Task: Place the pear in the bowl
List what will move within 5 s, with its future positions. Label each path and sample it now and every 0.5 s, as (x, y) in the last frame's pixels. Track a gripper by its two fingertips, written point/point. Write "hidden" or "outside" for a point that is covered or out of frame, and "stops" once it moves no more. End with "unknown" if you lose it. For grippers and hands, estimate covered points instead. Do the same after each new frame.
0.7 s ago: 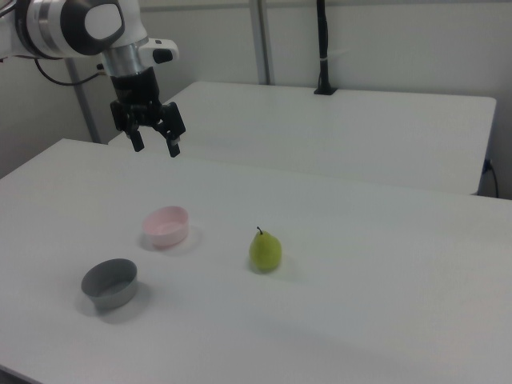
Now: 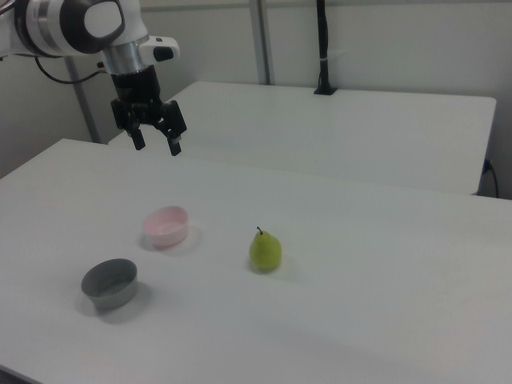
gripper: (176, 154)/(143, 149) (176, 154)/(143, 149) (180, 154)/(147, 150) (201, 159)/(165, 156) (249, 177)/(212, 174) (271, 221)/(235, 217) (277, 240)/(242, 237) (281, 245)/(246, 242) (278, 249)/(252, 246) (277, 247)/(254, 245) (273, 234)/(256, 232)

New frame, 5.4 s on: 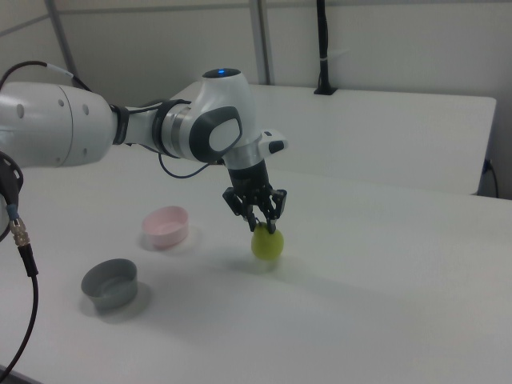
green pear: (267, 241) (245, 217) (222, 202) (198, 204) (173, 207) (158, 210) (163, 216) (164, 218) stops
gripper: (273, 231)/(256, 230) (262, 210)/(245, 209) (220, 184)/(204, 184) (175, 179)/(160, 179) (156, 183)/(142, 183) (161, 202)/(147, 201) (166, 206)/(152, 205) (169, 211)/(152, 210) (173, 194)/(143, 193) (168, 159)/(137, 157) (176, 146)/(144, 140)

